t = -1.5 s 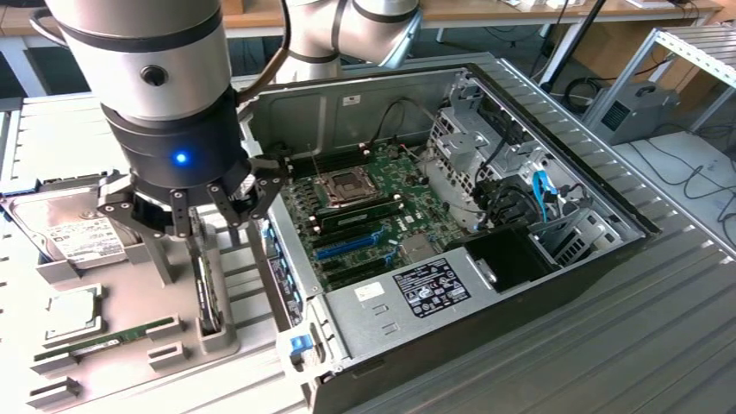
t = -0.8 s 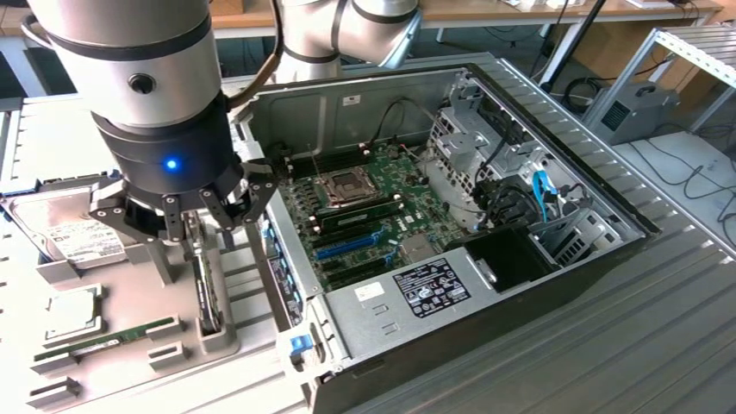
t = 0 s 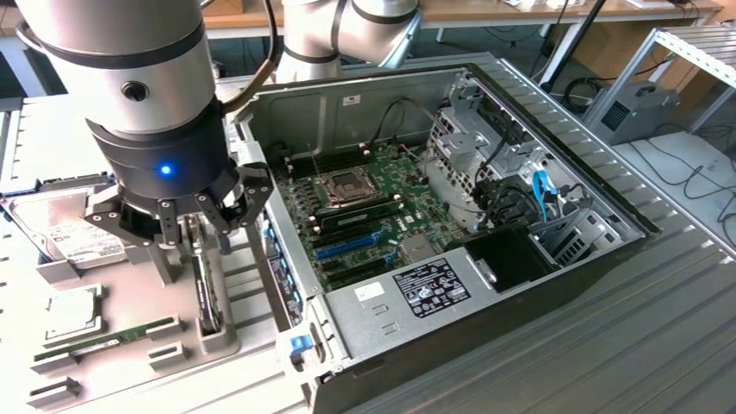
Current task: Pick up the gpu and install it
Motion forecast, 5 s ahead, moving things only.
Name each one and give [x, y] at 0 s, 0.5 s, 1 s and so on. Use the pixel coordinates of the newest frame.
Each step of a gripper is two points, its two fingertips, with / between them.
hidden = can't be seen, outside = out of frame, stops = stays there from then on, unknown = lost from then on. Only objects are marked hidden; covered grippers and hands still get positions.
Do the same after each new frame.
gripper: [227, 249]/[192, 257] [225, 251]/[190, 259] [223, 253]/[188, 261] [221, 256]/[187, 264] [221, 257]/[186, 265] [220, 259]/[185, 267] [219, 262]/[184, 270] [218, 263]/[184, 271] stops

